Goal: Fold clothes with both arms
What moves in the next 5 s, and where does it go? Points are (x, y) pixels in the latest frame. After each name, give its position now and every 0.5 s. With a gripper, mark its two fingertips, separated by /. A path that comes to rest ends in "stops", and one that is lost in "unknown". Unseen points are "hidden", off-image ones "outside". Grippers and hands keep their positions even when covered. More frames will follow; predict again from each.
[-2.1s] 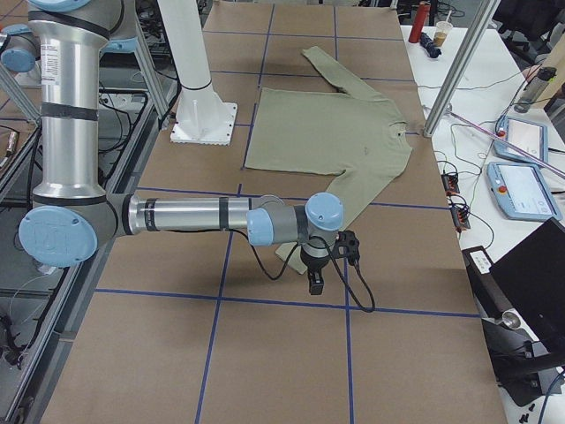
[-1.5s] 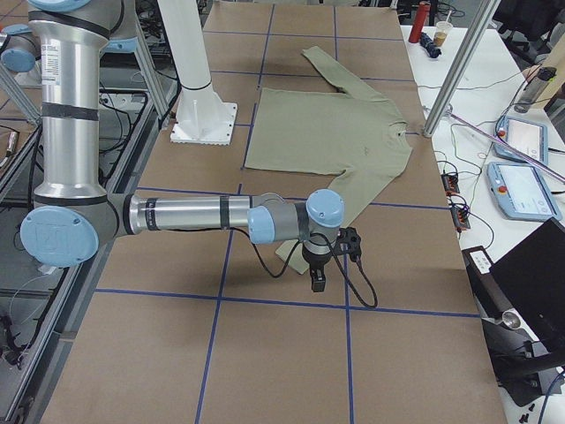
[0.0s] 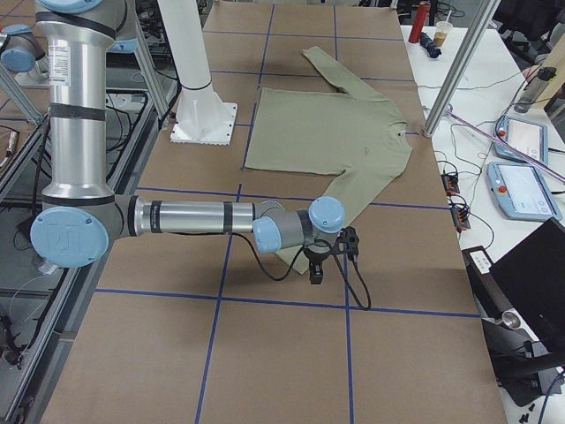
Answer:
olive green long-sleeved shirt: (334, 141) (334, 141) (334, 141) (334, 141) (334, 141) (334, 141) (334, 139) (334, 135) (331, 130) stops
robot's right gripper: (311, 250)/(313, 278) (310, 251)/(310, 278) (306, 251)/(306, 273) (301, 259)/(300, 278) (300, 268)/(299, 273) (306, 256)/(306, 256) (326, 198)/(326, 199) (342, 123)/(342, 123) (343, 77)/(342, 77) (339, 73)/(339, 73) (340, 62)/(336, 72)

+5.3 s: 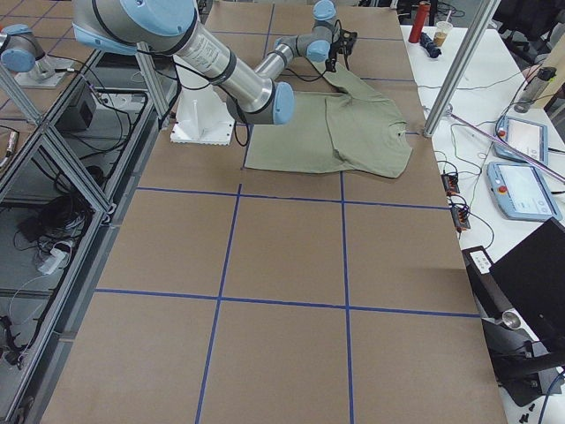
robot's left gripper: (330, 0)/(327, 6) (329, 9)/(326, 14) (332, 27)/(332, 32) (324, 39)/(324, 44) (320, 44)/(320, 49) (316, 48)/(316, 52) (315, 49)/(315, 53) (317, 50)/(317, 50) (322, 49)/(322, 49) (334, 70)/(334, 70) (342, 103)/(342, 103)
robot's right gripper: (340, 55)/(334, 72) (339, 69)/(332, 86) (344, 109)/(339, 128) (339, 124)/(335, 144) (337, 123)/(334, 144) (337, 121)/(333, 142) (337, 121)/(333, 142) (337, 123)/(333, 143) (336, 130)/(333, 150) (339, 153)/(336, 174) (337, 172)/(335, 194)

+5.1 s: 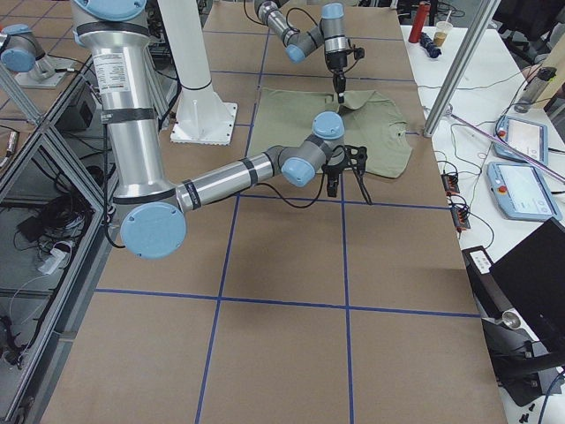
robot's left gripper: (341, 114)/(341, 114) (338, 140)/(338, 140) (334, 138)/(336, 139) (318, 115)/(320, 115) (311, 97)/(311, 98) (306, 90)/(308, 90) (305, 90)/(309, 88) (306, 91)/(309, 89) (306, 90)/(309, 88) (306, 90)/(309, 88) (299, 92)/(305, 91)
robot's right gripper: (337, 174)/(334, 196) (336, 176)/(333, 198) (336, 174)/(333, 197) (325, 159)/(319, 182) (293, 138)/(284, 158) (264, 136)/(253, 153) (256, 149)/(244, 163) (256, 155)/(244, 168) (255, 159)/(246, 169) (249, 164)/(249, 165) (251, 158)/(251, 158)

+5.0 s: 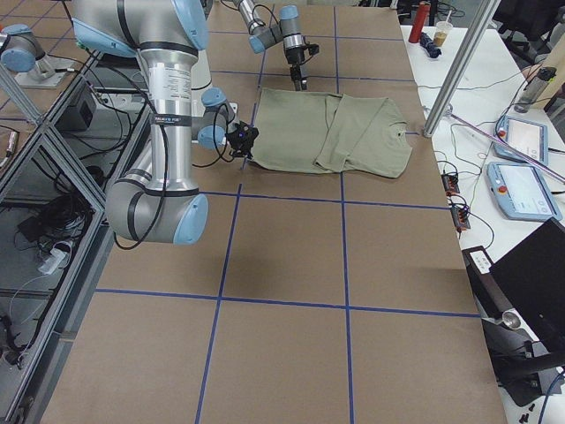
olive green long-sleeved shirt: (328, 133) (328, 133) (328, 133) (328, 133) (328, 133) (326, 132) (322, 130) (319, 129) (330, 130) (341, 131) (349, 132)
robot's left gripper: (299, 92)/(305, 91) (277, 88)/(282, 94) (270, 85)/(275, 92) (264, 87)/(267, 94) (264, 91)/(264, 92) (259, 85)/(259, 85) (245, 80)/(245, 80) (261, 74)/(261, 74) (308, 71)/(308, 71) (344, 73)/(344, 73) (359, 80)/(359, 80)
robot's right gripper: (251, 158)/(251, 159) (252, 155)/(252, 156) (252, 155)/(252, 155) (252, 154)/(252, 154) (253, 153)/(252, 154) (250, 149)/(250, 149) (236, 142)/(236, 142) (255, 136)/(254, 137) (303, 135)/(302, 136) (351, 151)/(351, 152) (372, 160)/(372, 161)

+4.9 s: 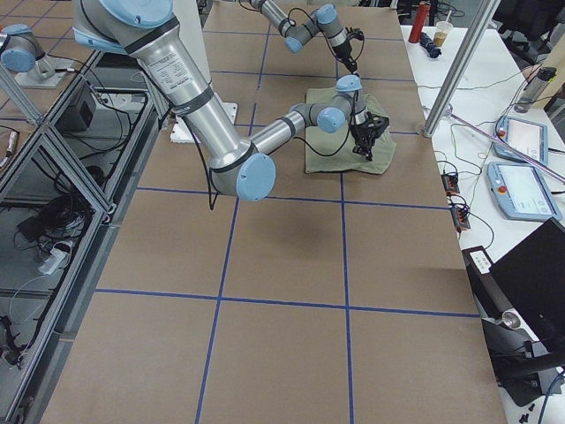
olive green long-sleeved shirt: (349, 132) (349, 132) (350, 132) (350, 132) (350, 132) (350, 132) (350, 132) (350, 132) (344, 135) (315, 146) (294, 155)
robot's left gripper: (356, 78)/(356, 78) (363, 83)/(364, 83) (364, 83)/(364, 84) (363, 80)/(368, 83) (361, 80)/(366, 83) (360, 79)/(365, 82) (361, 79)/(365, 82) (361, 79)/(365, 81) (360, 79)/(364, 81) (351, 85)/(354, 86) (333, 89)/(337, 89)
robot's right gripper: (369, 159)/(369, 159) (377, 164)/(376, 164) (380, 163)/(379, 164) (375, 150)/(370, 157) (335, 156)/(327, 166) (321, 161)/(312, 171) (318, 164)/(309, 173) (314, 168)/(313, 169) (302, 161)/(302, 162) (252, 157)/(252, 157) (225, 160)/(224, 161)

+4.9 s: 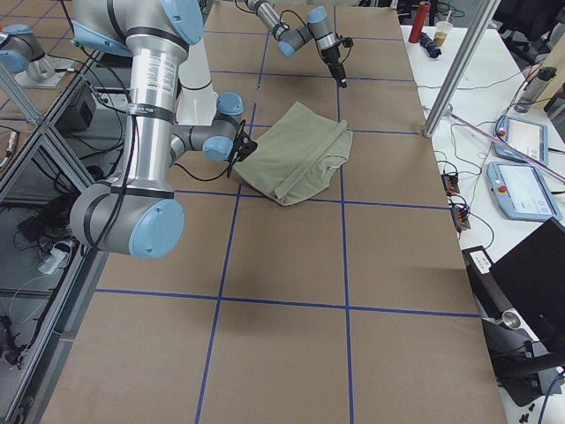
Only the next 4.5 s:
olive green long-sleeved shirt: (295, 155) (293, 155) (292, 155) (292, 155) (293, 155) (297, 153) (302, 151) (312, 146) (326, 139) (340, 133)
robot's left gripper: (340, 88)/(344, 89) (308, 92)/(313, 93) (295, 99)/(300, 101) (292, 105)/(296, 107) (295, 106)/(299, 109) (298, 107)/(299, 108) (305, 104)/(305, 104) (344, 91)/(344, 91) (381, 92)/(381, 92) (392, 95)/(392, 95)
robot's right gripper: (228, 160)/(228, 161) (235, 156)/(227, 163) (290, 152)/(275, 168) (312, 155)/(298, 172) (314, 154)/(300, 171) (314, 153)/(300, 170) (314, 153)/(300, 170) (314, 152)/(300, 169) (315, 151)/(301, 168) (315, 143)/(302, 161)

